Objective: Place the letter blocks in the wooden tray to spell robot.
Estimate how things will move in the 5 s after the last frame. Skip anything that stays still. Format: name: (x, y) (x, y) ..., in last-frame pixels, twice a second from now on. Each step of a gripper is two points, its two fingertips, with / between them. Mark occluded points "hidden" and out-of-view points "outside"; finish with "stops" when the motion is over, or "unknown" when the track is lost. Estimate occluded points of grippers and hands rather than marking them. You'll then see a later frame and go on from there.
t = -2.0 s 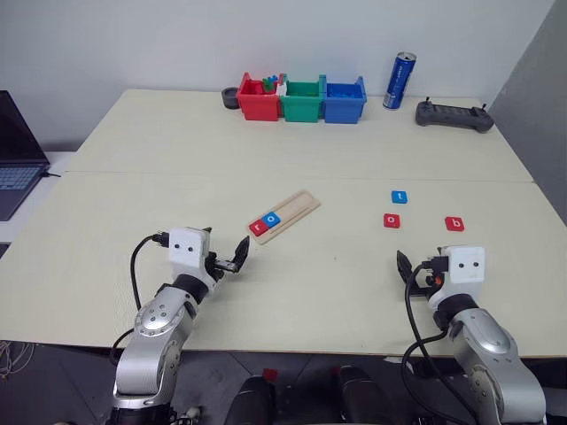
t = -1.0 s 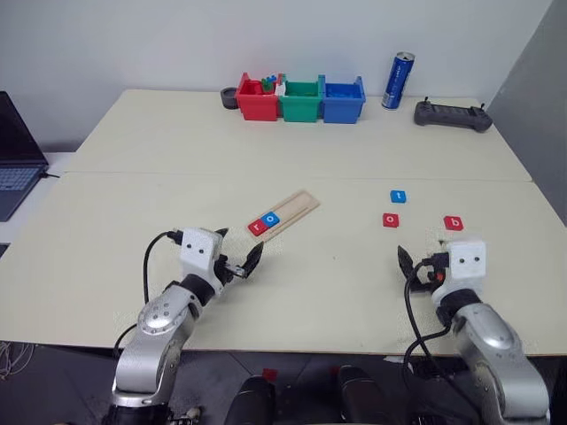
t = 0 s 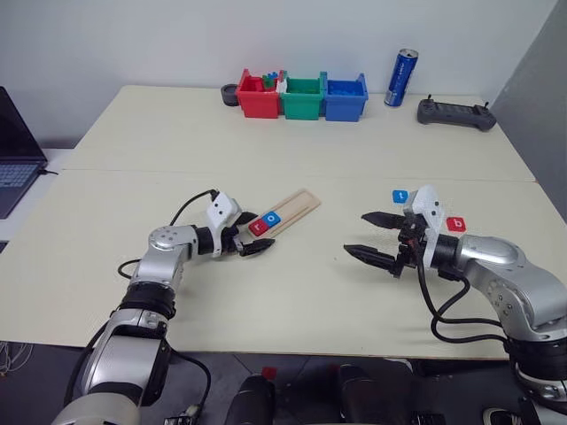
wooden tray: (283, 217) (287, 216) (302, 234) (326, 265) (335, 276) stops
red letter r block: (258, 228) (261, 226) (273, 239) (291, 262) (301, 270) stops
blue letter o block: (271, 220) (275, 219) (290, 234) (310, 261) (320, 271) stops
left gripper: (258, 215)/(276, 240) (263, 214)/(280, 237) (276, 226)/(288, 253) (299, 249)/(301, 282) (309, 257)/(309, 291) (311, 257)/(310, 292) (312, 257)/(311, 292) (312, 248)/(311, 287) (313, 226)/(318, 270) (327, 217)/(334, 261) (326, 217)/(333, 262)
right gripper: (343, 246)/(361, 216) (344, 246)/(361, 217) (353, 258)/(369, 226) (369, 280)/(379, 241) (373, 284)/(379, 243) (372, 284)/(379, 243) (372, 283)/(379, 242) (377, 273)/(390, 237) (411, 241)/(444, 227) (435, 227)/(469, 224) (438, 233)/(464, 231)

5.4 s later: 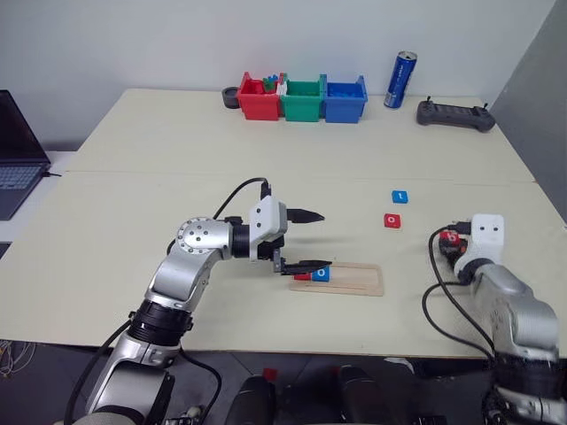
red letter b block: (449, 237) (426, 270) (424, 277) (424, 277) (423, 276) (423, 275) (377, 261) (350, 262) (341, 267) stops
left gripper: (325, 218)/(332, 262) (324, 220)/(331, 264) (325, 218)/(333, 262) (328, 221)/(334, 266) (329, 222)/(333, 267) (327, 223)/(332, 268) (303, 247)/(305, 292) (285, 254)/(287, 299) (288, 241)/(294, 286) (281, 242)/(292, 285) (275, 242)/(290, 285)
right gripper: (440, 238)/(460, 237) (414, 272)/(438, 271) (400, 226)/(433, 211) (400, 256)/(414, 223) (415, 294)/(414, 258) (419, 284)/(419, 266) (375, 271)/(375, 252) (346, 271)/(348, 252) (336, 276)/(338, 257) (335, 279)/(337, 258) (335, 282)/(336, 260)

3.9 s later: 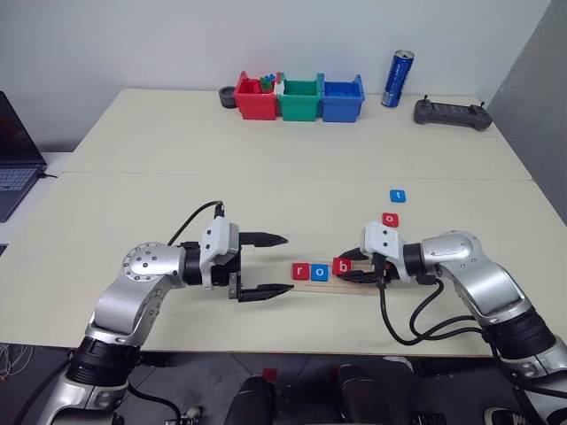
red letter o block: (390, 220) (390, 220) (390, 220) (390, 220) (389, 220) (388, 220) (389, 219) (405, 243) (418, 265) (424, 274) (424, 275)
left gripper: (289, 241)/(294, 286) (282, 241)/(292, 285) (276, 242)/(290, 285) (272, 243)/(289, 284) (272, 236)/(289, 277) (273, 231)/(289, 273) (273, 237)/(289, 279) (275, 241)/(291, 284) (279, 242)/(294, 285) stops
right gripper: (336, 275)/(338, 257) (335, 278)/(337, 258) (335, 281)/(337, 259) (335, 289)/(336, 258) (357, 247)/(377, 232) (374, 218)/(406, 217) (379, 221)/(400, 219) (397, 246)/(415, 244) (404, 257)/(433, 256) (385, 234)/(415, 217) (396, 255)/(408, 222)

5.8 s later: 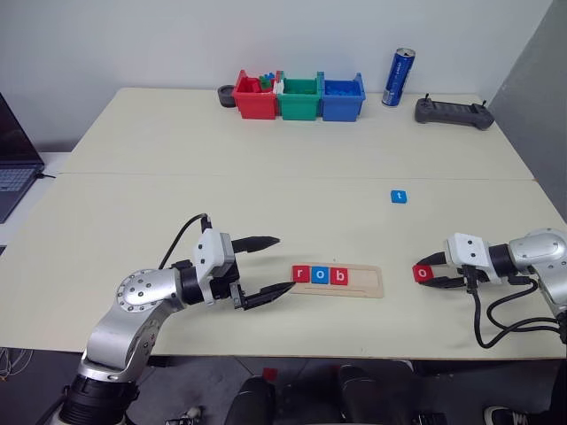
red letter o block: (423, 274) (396, 272) (363, 272) (361, 273) (361, 276) (360, 277) (358, 277) stops
blue letter t block: (399, 197) (400, 197) (403, 197) (403, 197) (403, 197) (403, 197) hidden (396, 196) (392, 193) (396, 202) (407, 216)
right gripper: (419, 282)/(416, 264) (392, 282)/(390, 262) (358, 282)/(358, 261) (357, 282)/(356, 262) (357, 287)/(356, 265) (357, 282)/(357, 255) (363, 246)/(370, 212) (395, 203)/(416, 185) (383, 197)/(411, 189) (386, 205)/(411, 199) (399, 221)/(418, 215)

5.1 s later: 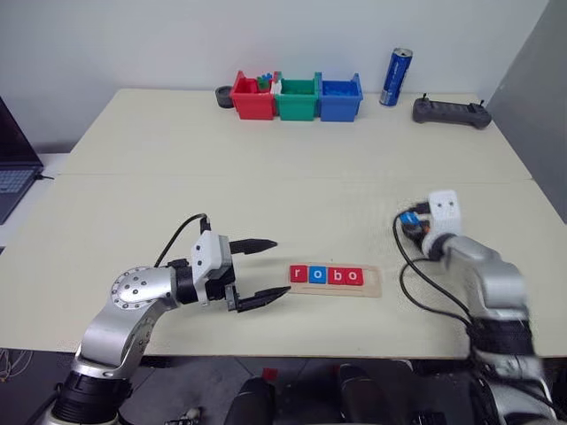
blue letter t block: (409, 219) (427, 262) (425, 263) (425, 263) (408, 264) (390, 266) (379, 268) (378, 273) (376, 274) stops
right gripper: (401, 224)/(420, 218) (413, 250)/(437, 242) (400, 204)/(429, 182) (431, 284)/(424, 245) (410, 281)/(406, 250) (390, 279)/(387, 254) (377, 278)/(375, 258) (375, 282)/(373, 262) (374, 285)/(372, 259) (373, 290)/(371, 254) (392, 274)/(392, 255)

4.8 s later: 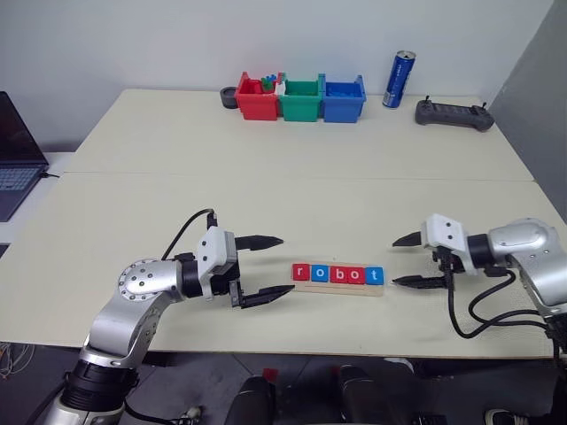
right gripper: (392, 281)/(392, 245) (391, 269)/(390, 265) (382, 274)/(381, 272) (376, 275)/(375, 272) (377, 274)/(376, 272) (377, 274)/(377, 271) (373, 275)/(373, 271) (374, 275)/(374, 272) (369, 275)/(369, 272) (386, 285)/(385, 264) (390, 297)/(386, 256)

